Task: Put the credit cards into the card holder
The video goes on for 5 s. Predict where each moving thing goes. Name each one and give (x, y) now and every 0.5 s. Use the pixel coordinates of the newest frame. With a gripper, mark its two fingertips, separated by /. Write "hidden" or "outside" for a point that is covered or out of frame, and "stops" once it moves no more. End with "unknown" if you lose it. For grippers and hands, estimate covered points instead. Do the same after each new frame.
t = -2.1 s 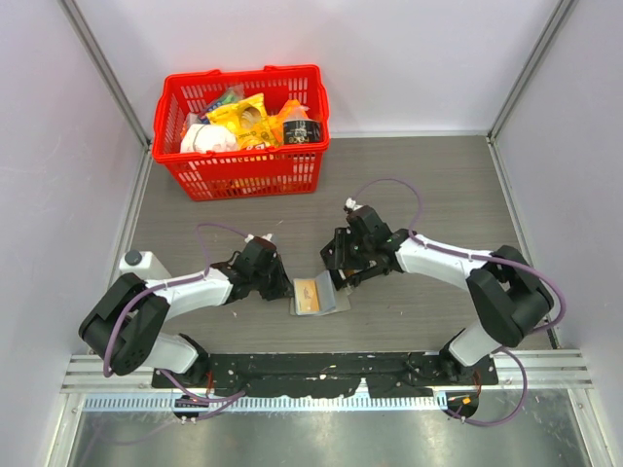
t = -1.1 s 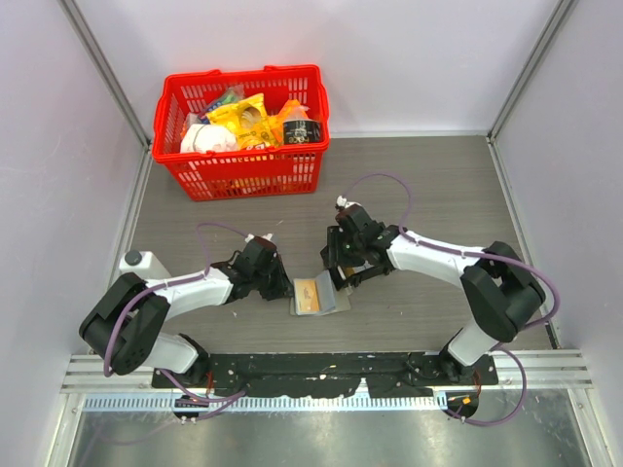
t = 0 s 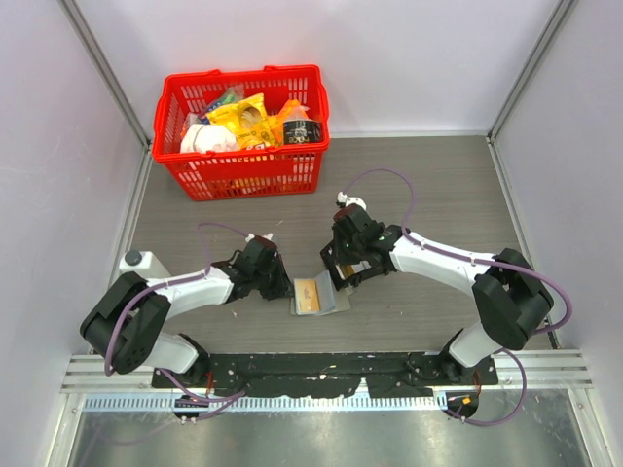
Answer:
grey card holder: (319, 295) (319, 295) (319, 295) (316, 299) (310, 305) (307, 307) stops
orange credit card: (346, 264) (344, 262) (344, 256) (332, 259) (319, 266) hidden hidden (318, 280) hidden hidden hidden
robot's left gripper: (296, 293)/(296, 293) (296, 293)/(296, 293) (296, 293)/(296, 293) (294, 295)/(294, 295) (286, 302)/(286, 302) (283, 304)/(283, 304) (283, 304)/(283, 304) (280, 301)/(280, 301) (277, 306)/(277, 306) stops
robot's right gripper: (331, 258)/(335, 258) (335, 256)/(336, 256) (342, 252)/(343, 252) (335, 245)/(336, 245) (315, 253)/(315, 253) (310, 259)/(312, 258) (312, 261)/(312, 261) (319, 276)/(319, 276) (326, 292)/(326, 292) (324, 297)/(324, 297) (313, 296)/(313, 296)

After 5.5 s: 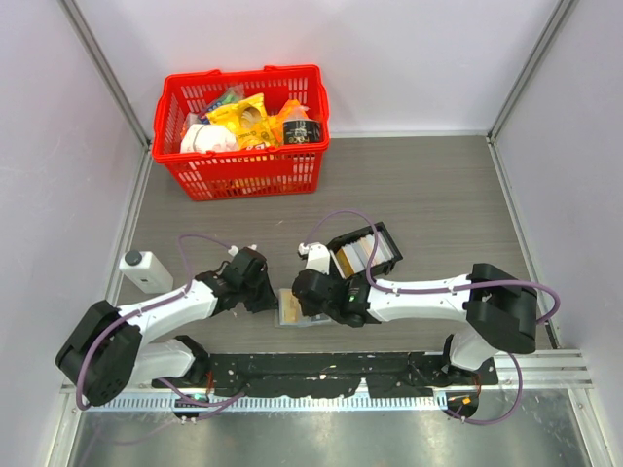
orange credit card: (301, 304) (309, 282) hidden (301, 303) (297, 295) hidden hidden hidden hidden hidden (311, 293)
robot's right gripper: (301, 300)/(301, 300) (310, 283)/(310, 283) (328, 292)/(328, 292) (312, 296)/(312, 296) (300, 293)/(300, 293) (314, 275)/(314, 275) (335, 288)/(335, 288) (331, 292)/(331, 292) (318, 292)/(318, 292) (299, 293)/(299, 293) (316, 289)/(316, 289)

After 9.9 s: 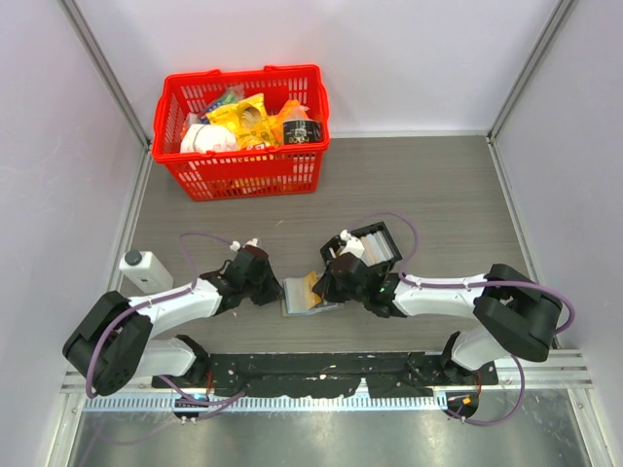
grey card holder: (312, 296) (312, 295) (313, 294) (314, 293) (312, 295) (308, 297) (292, 308) (282, 313) (280, 314) (281, 313) (290, 311)
orange credit card: (312, 290) (311, 291) (311, 291) (312, 291) (305, 293) (297, 295) (279, 307) (270, 313) (269, 314) (270, 312) hidden
robot's left gripper: (285, 296)/(285, 296) (285, 296)/(285, 296) (285, 296)/(285, 296) (286, 295)/(286, 295) (286, 295)/(286, 295) (285, 294)/(285, 294) (264, 308)/(264, 308) (254, 313)/(254, 313) (254, 311)/(254, 311) (256, 309)/(256, 309) (271, 300)/(273, 300)
robot's right gripper: (314, 290)/(314, 290) (314, 292)/(314, 292) (312, 292)/(317, 292) (316, 291)/(325, 291) (301, 293)/(310, 293) (301, 293)/(310, 292) (312, 284)/(321, 283) (308, 298)/(317, 295) (305, 306)/(315, 303) (315, 305)/(315, 305) (317, 306)/(318, 306)

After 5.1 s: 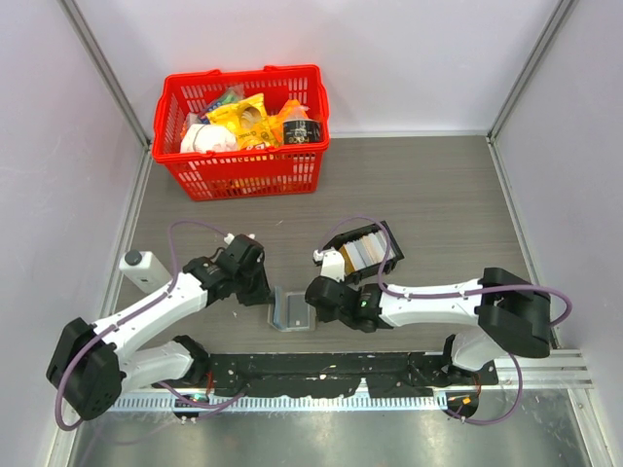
robot's left gripper: (272, 300)/(274, 300) (285, 300)/(293, 298) (294, 305)/(302, 303) (293, 306)/(295, 306) (297, 305)/(297, 305) stops
robot's right gripper: (318, 306)/(318, 306) (315, 305)/(315, 305) (318, 304)/(318, 304) (316, 304)/(316, 304) (306, 307)/(306, 307) (301, 304)/(306, 303) (312, 294)/(313, 294) (312, 308)/(312, 308) (308, 306)/(308, 306) stops

